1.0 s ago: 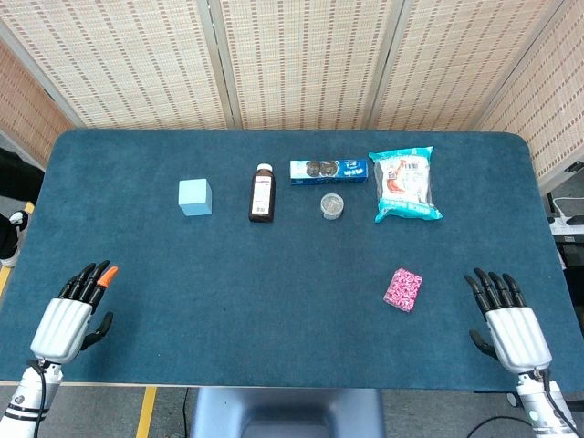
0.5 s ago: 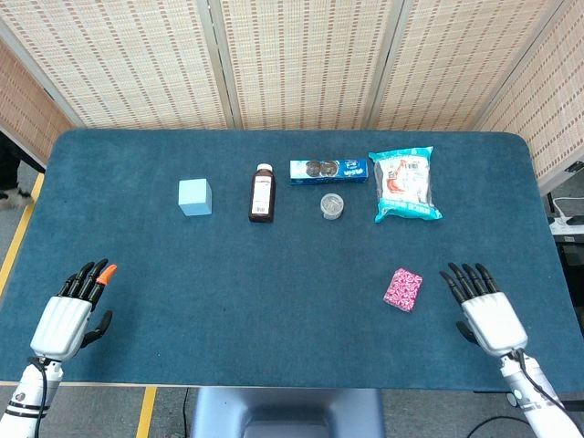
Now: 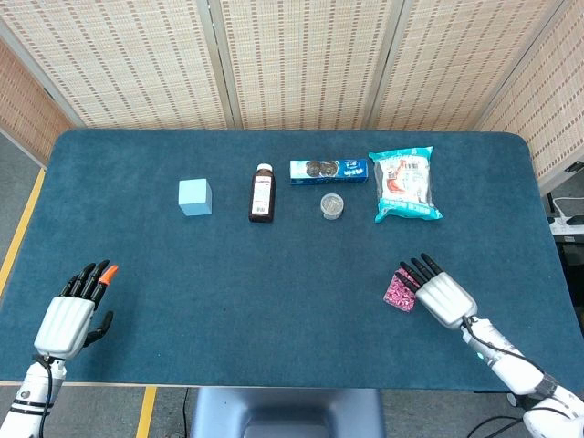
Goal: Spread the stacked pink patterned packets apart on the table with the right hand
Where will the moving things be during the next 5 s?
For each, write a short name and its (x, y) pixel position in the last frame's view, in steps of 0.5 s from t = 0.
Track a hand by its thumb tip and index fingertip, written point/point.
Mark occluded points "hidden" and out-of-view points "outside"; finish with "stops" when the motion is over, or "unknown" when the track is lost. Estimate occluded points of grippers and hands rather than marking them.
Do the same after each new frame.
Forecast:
pink patterned packet: (403, 289) (403, 289) (403, 289) (403, 289) (401, 289) (368, 297) (356, 304) stops
right robot hand: (416, 304)/(396, 273) (405, 301)/(386, 278) (404, 301)/(386, 278) (404, 301)/(387, 280) (401, 300)/(384, 279) (369, 309)/(349, 292) (359, 315)/(335, 292) (375, 311)/(352, 283) (396, 303)/(373, 273) (403, 300)/(383, 275) (402, 300)/(384, 280)

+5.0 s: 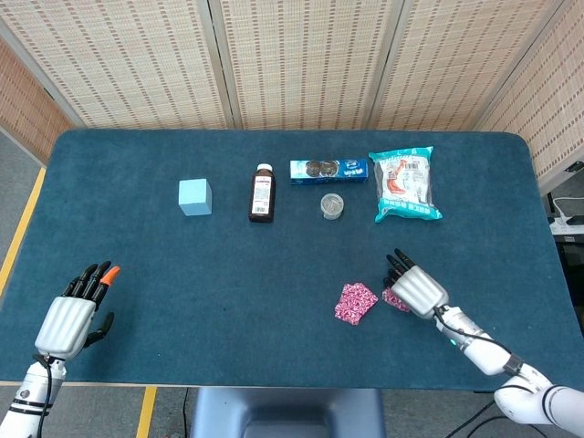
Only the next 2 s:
pink patterned packet: (402, 290) (399, 291) (388, 327) (382, 340) (381, 343)
right robot hand: (401, 300)/(384, 280) (400, 301)/(382, 281) (387, 336)/(369, 320) (380, 349)/(355, 329) (403, 341)/(375, 308)

